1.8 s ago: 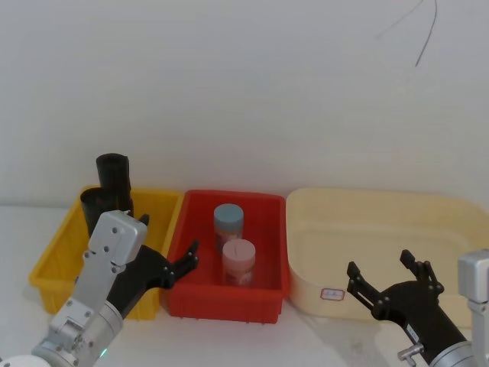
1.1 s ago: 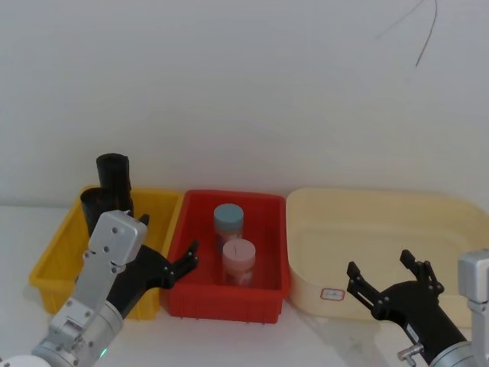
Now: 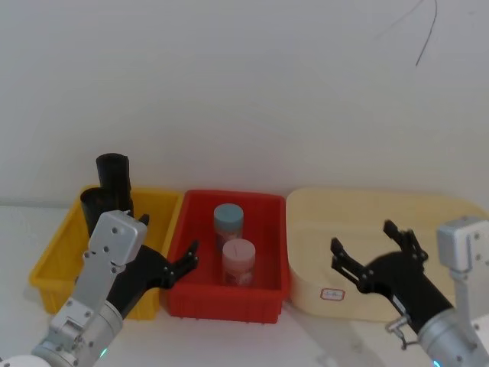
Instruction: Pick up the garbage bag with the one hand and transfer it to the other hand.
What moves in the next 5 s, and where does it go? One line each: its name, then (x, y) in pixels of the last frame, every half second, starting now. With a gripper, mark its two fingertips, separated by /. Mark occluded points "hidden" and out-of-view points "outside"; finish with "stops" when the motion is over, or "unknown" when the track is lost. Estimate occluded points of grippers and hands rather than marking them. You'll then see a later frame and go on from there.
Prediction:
right gripper: (335, 242)/(388, 224) (290, 215)/(338, 188) (252, 214)/(294, 185) (235, 226)/(273, 197) (230, 240)/(267, 211) (224, 251)/(259, 222) (219, 259)/(252, 227) (219, 261)/(251, 229) (220, 262)/(252, 230) (222, 265)/(252, 233) (221, 268)/(251, 235)

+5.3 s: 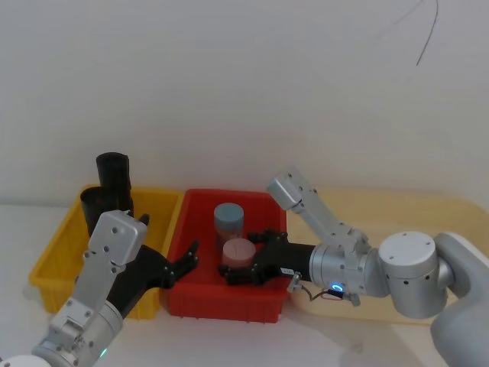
pink-lidded toothpick jar: (238, 263) (237, 264) (236, 262) (241, 242) (265, 197) (303, 179) (341, 186) (380, 193) (379, 207) (379, 221) (378, 232)
left gripper: (145, 217)/(196, 243) (145, 217)/(196, 243) (145, 217)/(196, 243) (145, 217)/(196, 243) (145, 217)/(196, 243) (145, 217)/(196, 243) (145, 217)/(196, 243) (145, 217)/(196, 243) (137, 203)/(189, 228) (129, 188)/(182, 212) (113, 178)/(168, 201)
right gripper: (221, 269)/(250, 236) (222, 265)/(246, 239) (223, 261)/(244, 238) (227, 240)/(250, 215) (250, 192)/(278, 167) (287, 173)/(318, 150) (325, 180)/(358, 159) (363, 186)/(397, 168) (357, 193)/(396, 175) (352, 201)/(394, 181) (348, 207)/(393, 187)

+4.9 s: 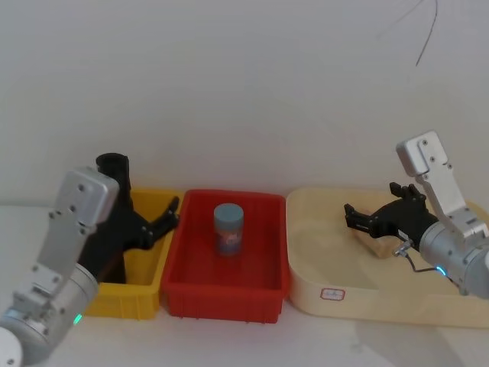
left gripper: (122, 177)/(176, 200) (78, 186)/(136, 208) (34, 195)/(95, 216) (27, 200)/(86, 221) (44, 201)/(99, 223) (60, 202)/(112, 226) (76, 193)/(125, 213) (76, 186)/(128, 203) (86, 187)/(137, 203) (93, 187)/(139, 202) (98, 188)/(139, 202)

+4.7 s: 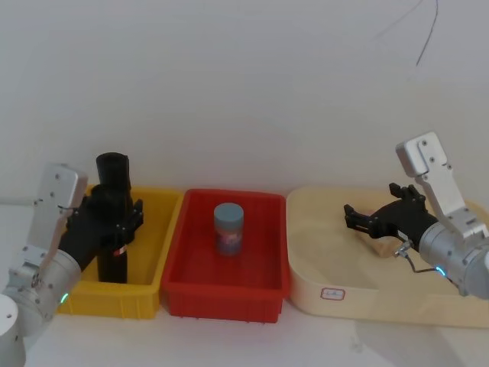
black garbage bag roll: (110, 237) (112, 237) (114, 237) (118, 212) (115, 164) (146, 161) (192, 157) (234, 149) (261, 137) (269, 134) (272, 133)
left gripper: (96, 187)/(140, 202) (99, 188)/(139, 201) (101, 190)/(138, 201) (105, 166)/(141, 178) (96, 119)/(138, 128) (129, 112)/(168, 124) (177, 111)/(215, 124) (221, 104)/(258, 119) (248, 93)/(285, 110) (257, 90)/(294, 107) (261, 89)/(297, 106)
right gripper: (348, 207)/(393, 187) (348, 207)/(393, 187) (348, 207)/(393, 187) (348, 207)/(393, 187) (348, 207)/(393, 187) (339, 203)/(384, 180) (321, 195)/(363, 169) (307, 194)/(346, 166) (301, 199)/(339, 170) (294, 193)/(331, 163) (278, 184)/(313, 151)

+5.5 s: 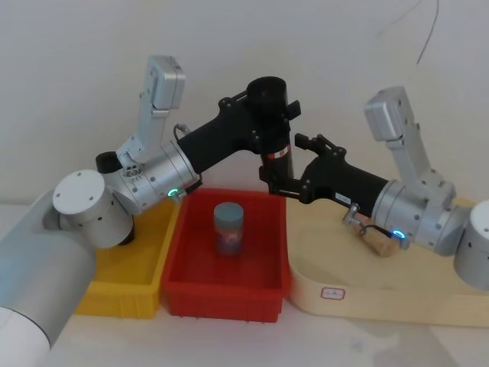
black garbage bag roll: (273, 133) (273, 133) (272, 133) (271, 134) (269, 135) (268, 136) (268, 136) (268, 136) (275, 135) (283, 135) (325, 138)
left gripper: (261, 89)/(298, 106) (261, 89)/(298, 106) (261, 89)/(298, 106) (261, 89)/(298, 106) (261, 89)/(299, 106) (261, 89)/(299, 106) (261, 89)/(299, 106) (262, 88)/(299, 106) (265, 85)/(301, 110) (269, 81)/(304, 114) (269, 81)/(304, 114)
right gripper: (261, 172)/(297, 139) (250, 167)/(287, 135) (241, 164)/(277, 132) (237, 162)/(272, 132) (240, 158)/(269, 134) (240, 156)/(268, 136) (241, 156)/(268, 136) (241, 156)/(268, 136) (247, 155)/(275, 135) (256, 154)/(283, 134) (299, 154)/(329, 138)

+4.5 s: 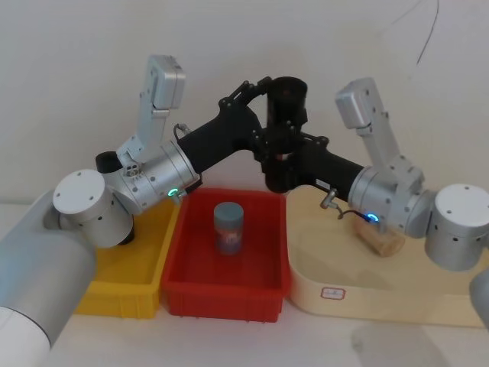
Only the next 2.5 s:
black garbage bag roll: (283, 135) (325, 138) (367, 141) (399, 172) (424, 222) (436, 257)
right gripper: (256, 154)/(283, 134) (299, 154)/(329, 138) (342, 154)/(375, 141) (374, 161)/(411, 150) (400, 171)/(441, 161) (400, 174)/(452, 163)

